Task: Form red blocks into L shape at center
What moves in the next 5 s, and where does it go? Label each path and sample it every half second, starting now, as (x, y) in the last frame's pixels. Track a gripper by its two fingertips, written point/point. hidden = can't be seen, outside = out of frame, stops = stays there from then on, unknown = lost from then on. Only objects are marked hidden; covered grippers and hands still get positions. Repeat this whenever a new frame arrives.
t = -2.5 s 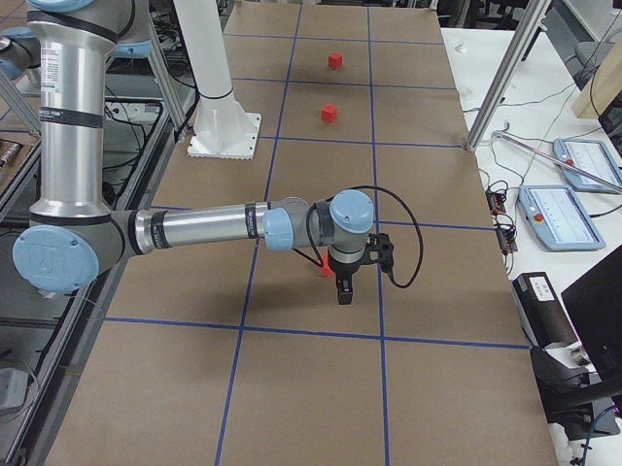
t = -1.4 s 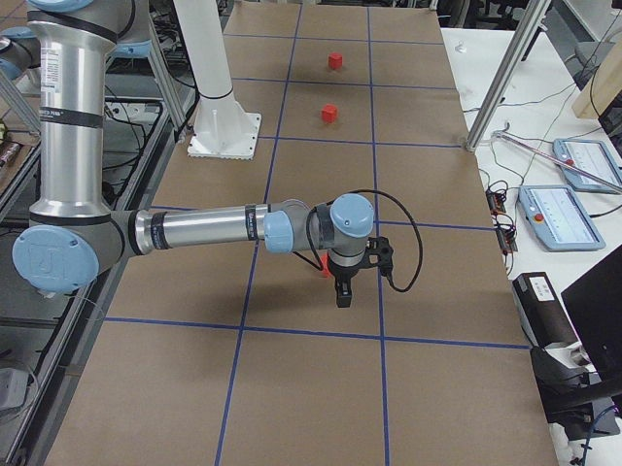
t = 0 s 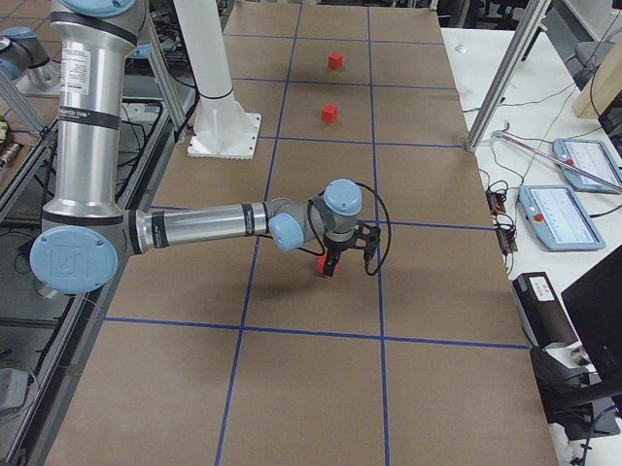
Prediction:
red cube: (328, 265) (328, 265) (328, 265) (328, 265) (328, 265) (328, 265) (328, 265) (329, 265) (330, 263) (338, 231) (346, 200)
robot's right gripper: (339, 245)/(330, 271) (336, 246)/(324, 270) (335, 247)/(320, 268) (336, 247)/(321, 268) (334, 248)/(318, 268) (336, 246)/(320, 266) (337, 248)/(320, 267) (336, 249)/(320, 268) (335, 252)/(321, 269) (335, 251)/(326, 262) (349, 204)/(343, 216)

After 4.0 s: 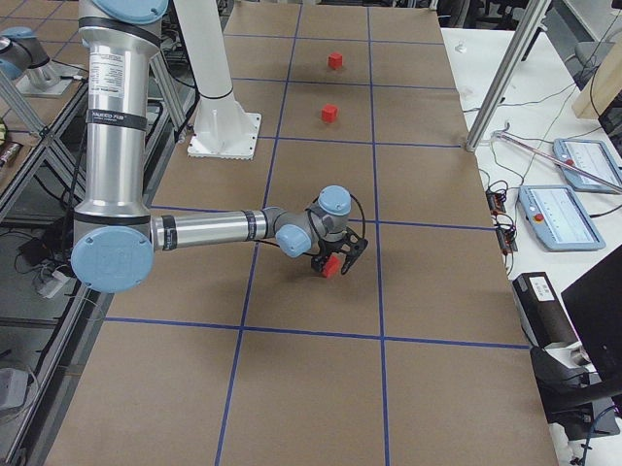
red cube: (329, 265) (337, 234) (345, 203) (347, 174) (342, 150) (337, 131) (336, 135) stops
robot's right gripper: (335, 252)/(321, 269) (335, 252)/(325, 264) (349, 208)/(342, 220) (346, 153)/(342, 165) (339, 127)/(336, 137) (338, 125)/(336, 135) (336, 129)/(334, 138) stops

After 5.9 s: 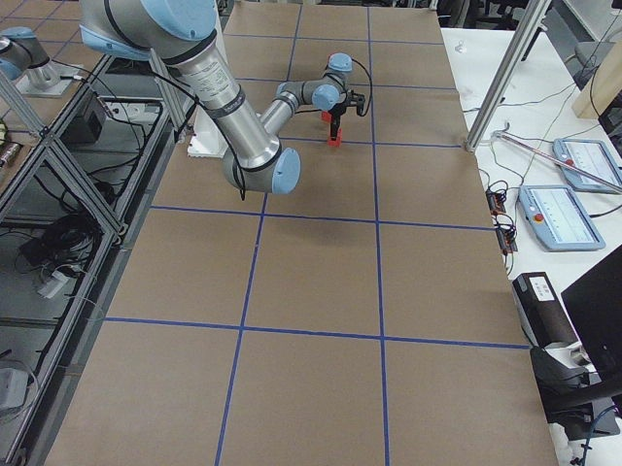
robot's left gripper: outside outside/(355, 2) (350, 23)/(348, 29) (337, 64)/(332, 72) (333, 90)/(327, 100) (332, 97)/(325, 107) (334, 99)/(325, 110) (334, 101)/(325, 112) (335, 105)/(326, 115) stops
robot's right gripper: (335, 124)/(333, 140) (339, 119)/(337, 135) (347, 137)/(346, 156) (350, 158)/(350, 178) (350, 163)/(351, 183) stops

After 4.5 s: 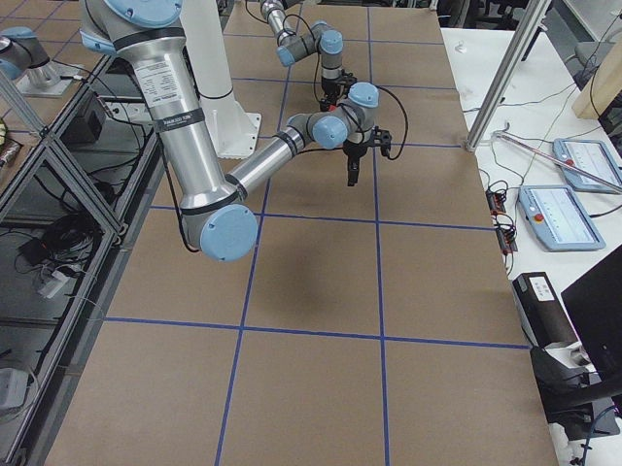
robot's left gripper: (335, 106)/(327, 116) (336, 106)/(331, 112) (344, 101)/(339, 108) (353, 111)/(350, 119) (359, 121)/(357, 129) (354, 130)/(353, 138) stops

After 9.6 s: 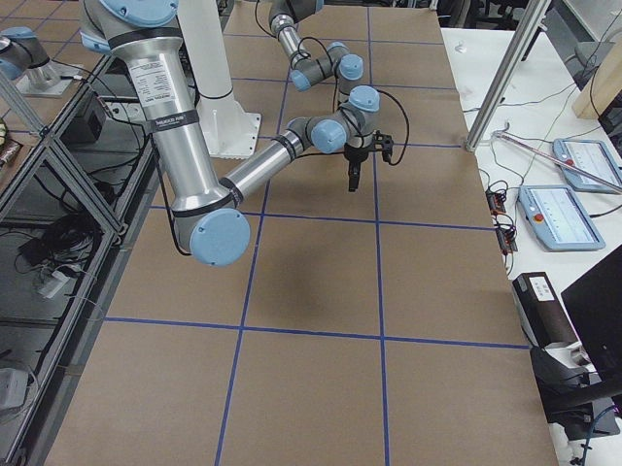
robot's left gripper: (347, 131)/(346, 139) (347, 126)/(345, 140) (345, 114)/(343, 127) (343, 80)/(340, 92) (351, 50)/(343, 60) (347, 43)/(338, 52) (347, 48)/(339, 57) (347, 51)/(340, 60) (344, 54)/(336, 63) stops

